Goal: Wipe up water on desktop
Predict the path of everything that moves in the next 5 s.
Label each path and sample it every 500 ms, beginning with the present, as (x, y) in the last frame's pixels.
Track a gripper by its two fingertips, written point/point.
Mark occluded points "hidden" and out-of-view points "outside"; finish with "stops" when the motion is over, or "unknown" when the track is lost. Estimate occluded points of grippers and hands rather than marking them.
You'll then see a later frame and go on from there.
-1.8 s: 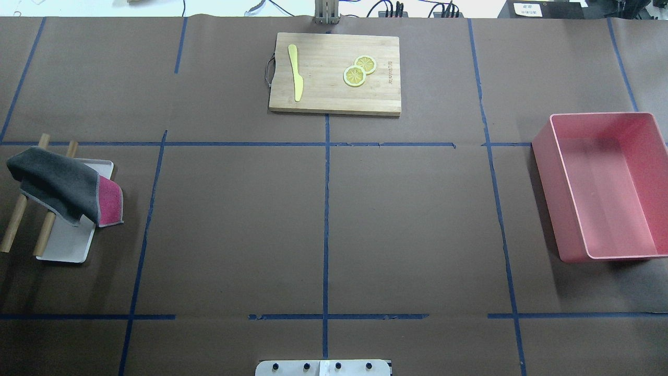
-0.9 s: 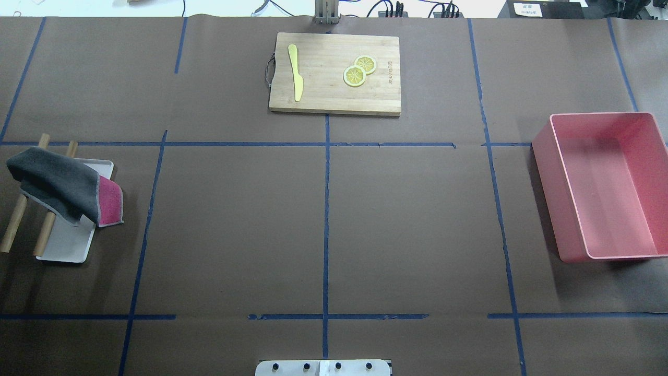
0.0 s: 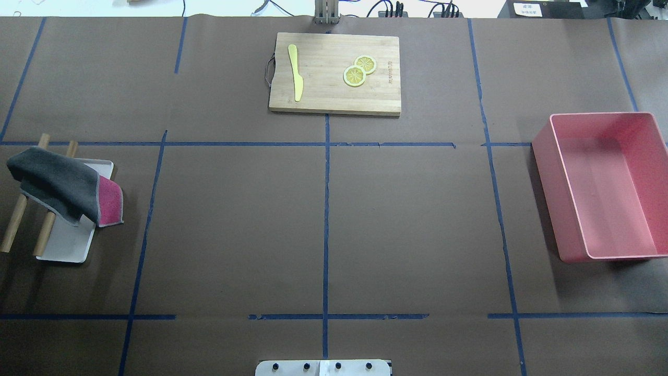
gray and pink cloth: (67, 188) (67, 188) (67, 188) (67, 189) (69, 189) (71, 188) (73, 188) (72, 186) (97, 184) (173, 180) (248, 176)
robot's left gripper: outside outside outside/(29, 155) (2, 150)/(43, 155) (7, 157)/(44, 163) (20, 164)/(36, 166) (23, 163)/(32, 165) (31, 162)/(34, 163) (103, 139)/(106, 138) (224, 148)/(227, 147) (276, 147)/(279, 146)
robot's right gripper: outside outside outside outside outside outside outside outside outside (603, 166)/(628, 157) (499, 163)/(529, 158)

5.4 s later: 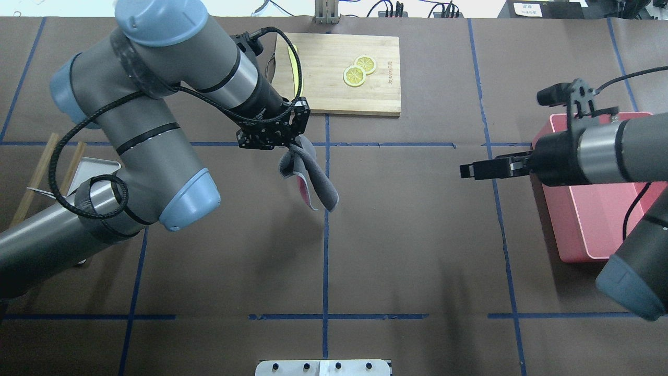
gray and pink cloth: (308, 173) (346, 176) (355, 183) (360, 194) (364, 206) (366, 206) (372, 206) (392, 213) (434, 216) (464, 235) (441, 245)
robot's left gripper: (308, 143)/(310, 141) (333, 147)/(335, 145) (340, 153)/(342, 151) (349, 173)/(352, 171) (360, 187)/(363, 185) (360, 189)/(364, 186) (340, 186)/(369, 166) (276, 148)/(314, 122) (223, 131)/(262, 108) (165, 129)/(208, 109) (79, 106)/(125, 94)
robot's right gripper: (425, 184)/(460, 176) (359, 212)/(399, 200) (348, 217)/(390, 202) (350, 215)/(392, 199) (350, 217)/(390, 201) (366, 208)/(375, 205) (372, 207)/(375, 206) (391, 217)/(393, 216) (431, 206)/(433, 206) (463, 222)/(465, 222) (430, 237)/(432, 237)

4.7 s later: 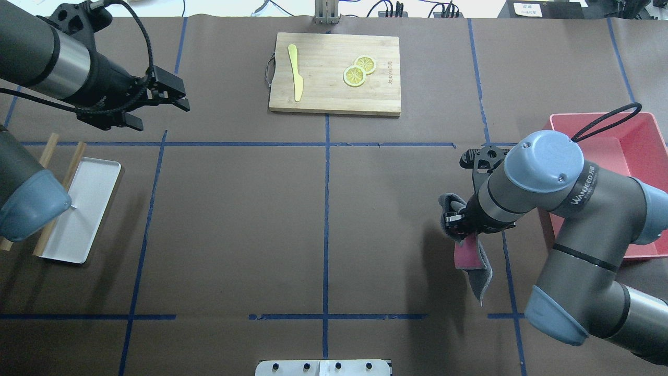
gray and pink cloth: (468, 245) (426, 245) (409, 245) (399, 246) (405, 247) (412, 248) (356, 237) (390, 226) (470, 219) (534, 197) (622, 177)
robot's left gripper: (141, 123)/(185, 104) (42, 96)/(90, 89) (2, 89)/(53, 87) outside/(13, 86) outside outside outside outside outside outside outside
robot's right gripper: (461, 233)/(463, 233) (403, 235)/(405, 235) (354, 231)/(356, 232) (412, 227)/(414, 227) (480, 225)/(482, 225) (419, 231)/(421, 231) (344, 221)/(346, 221) (385, 210)/(387, 211) (466, 209)/(468, 209) (524, 186)/(526, 186) (615, 166)/(618, 166)

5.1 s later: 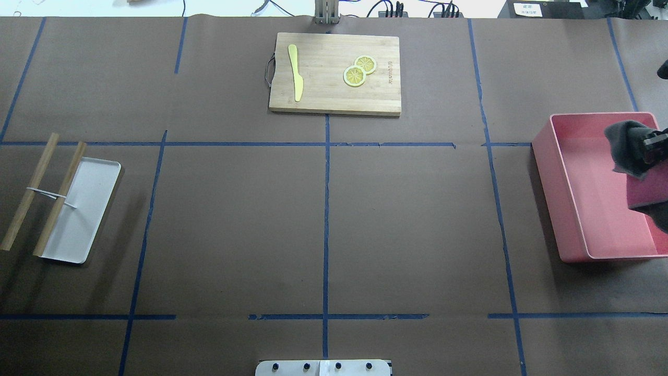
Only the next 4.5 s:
gray and pink cloth: (642, 173) (654, 181) (641, 191) (625, 202) (608, 212) stops
robot's right gripper: (636, 168)/(638, 168) (665, 184)/(667, 184) (631, 191)/(643, 188) (631, 173)/outside outside outside outside outside outside outside

